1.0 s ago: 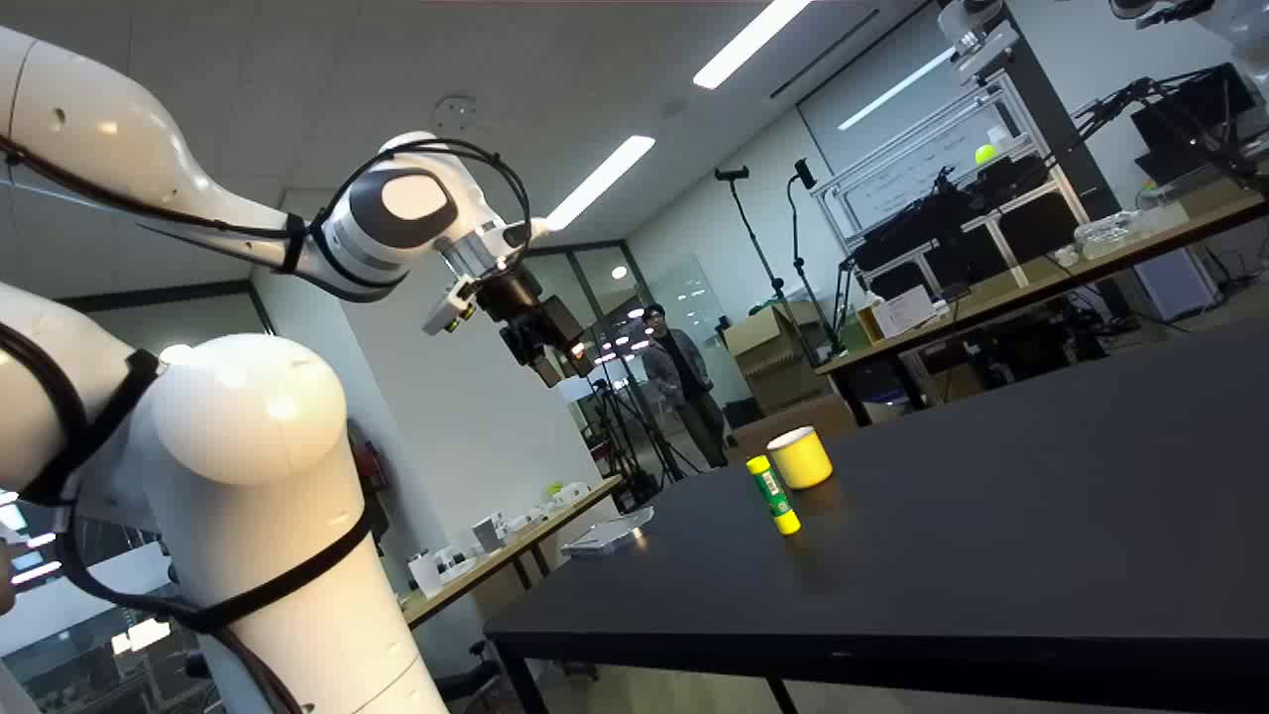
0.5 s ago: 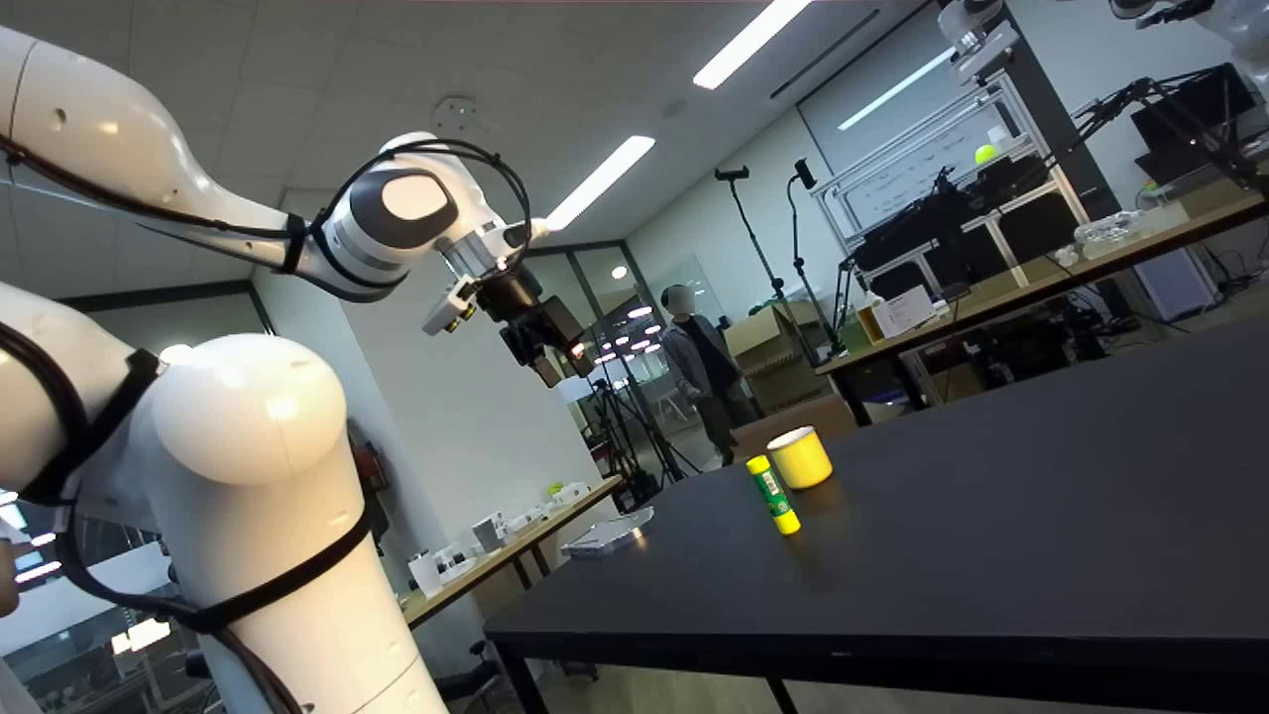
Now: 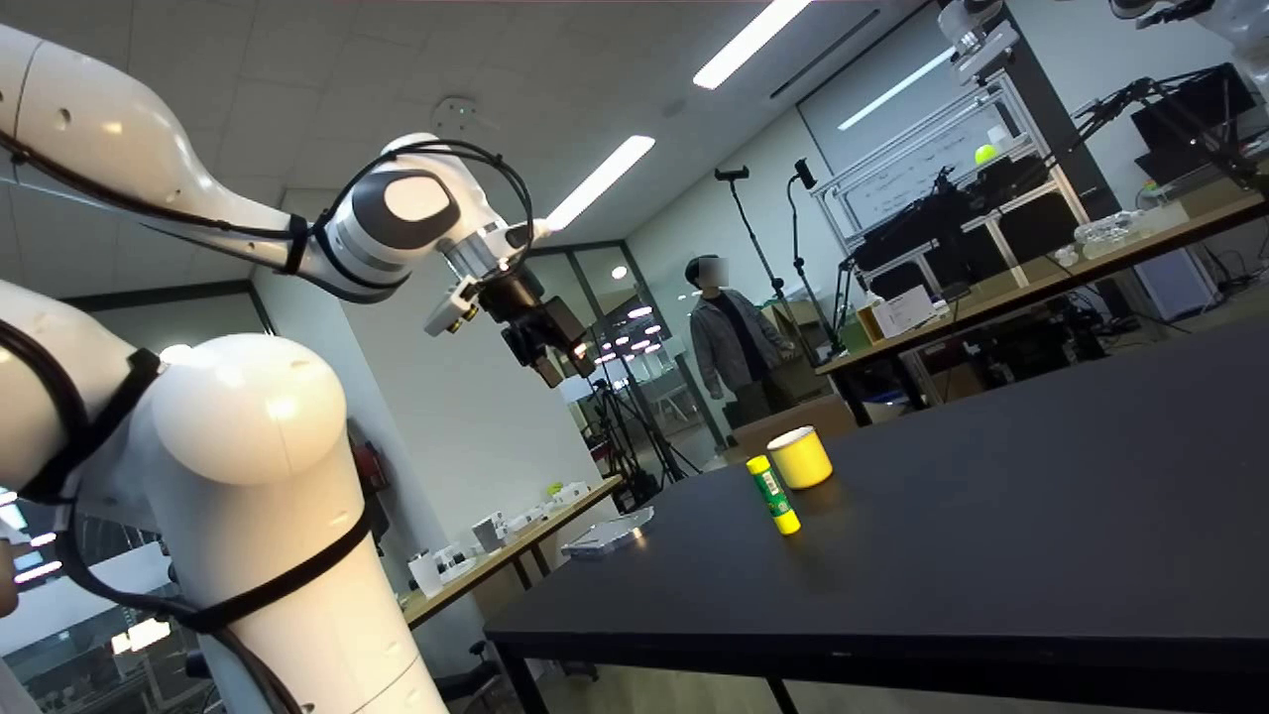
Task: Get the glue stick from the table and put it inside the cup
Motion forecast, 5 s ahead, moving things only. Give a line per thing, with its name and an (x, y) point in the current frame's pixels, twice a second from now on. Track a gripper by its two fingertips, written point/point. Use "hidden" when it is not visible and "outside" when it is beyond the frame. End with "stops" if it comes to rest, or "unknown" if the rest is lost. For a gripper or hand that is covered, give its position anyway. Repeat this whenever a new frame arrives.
yellow and green glue stick: (773, 496) (773, 496) (773, 496) (773, 496) (772, 496) (770, 497) (767, 478) (761, 428) (765, 418) (771, 417) (779, 422)
black robot gripper: (553, 385)/(589, 373) (602, 405)/(641, 390) (678, 443)/(717, 422) (728, 476)/(770, 459) (744, 478)/(776, 470) (751, 473)/(772, 475) (753, 453)/(767, 460) (747, 409)/(761, 414) (750, 399)/(764, 404) (756, 398)/(770, 403) (761, 401)/(778, 406)

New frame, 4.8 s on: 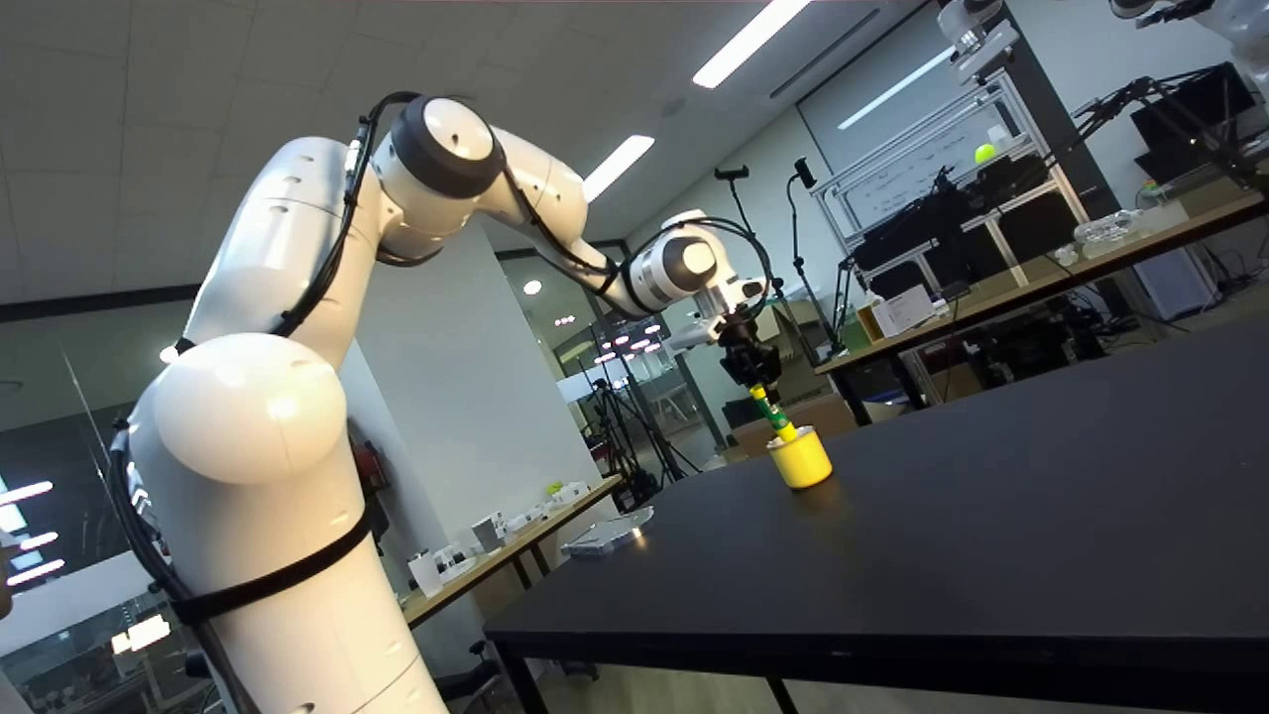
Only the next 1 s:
yellow and green glue stick: (775, 416) (784, 431) (792, 445)
black robot gripper: (759, 397)/(773, 403) (764, 407)/(785, 410) (769, 417)/(796, 417)

